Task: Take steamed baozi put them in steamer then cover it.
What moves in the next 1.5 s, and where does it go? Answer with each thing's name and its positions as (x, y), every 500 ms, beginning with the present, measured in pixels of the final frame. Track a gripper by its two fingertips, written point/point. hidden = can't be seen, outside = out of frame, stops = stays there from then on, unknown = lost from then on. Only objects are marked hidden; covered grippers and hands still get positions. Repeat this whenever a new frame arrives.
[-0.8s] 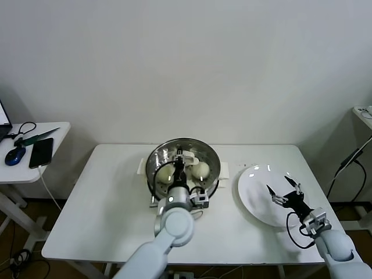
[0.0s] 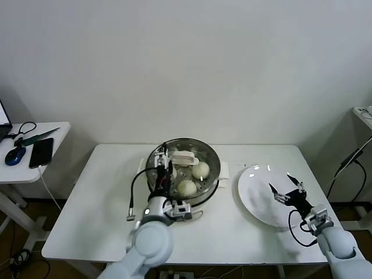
robot's left gripper: (165, 143)/(171, 160) (128, 150)/(144, 166) (95, 169)/(121, 176) (76, 194)/(104, 194)

